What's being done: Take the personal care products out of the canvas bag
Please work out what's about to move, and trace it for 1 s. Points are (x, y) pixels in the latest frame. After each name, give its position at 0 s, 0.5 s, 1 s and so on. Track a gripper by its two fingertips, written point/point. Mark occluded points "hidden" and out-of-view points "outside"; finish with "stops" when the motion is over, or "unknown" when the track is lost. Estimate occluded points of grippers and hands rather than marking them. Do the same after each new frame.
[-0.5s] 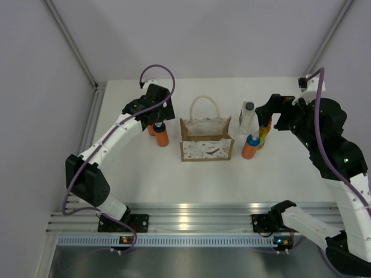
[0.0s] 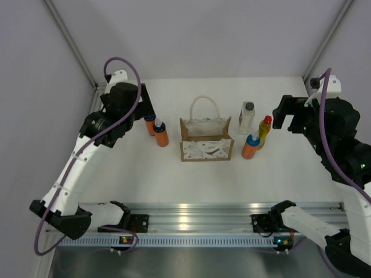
robot's left gripper: (124, 111)/(147, 104) (100, 136)/(125, 129) (91, 152)/(117, 144)
robot's right gripper: (276, 110)/(305, 111) (284, 135)/(314, 136) (286, 149)/(316, 151)

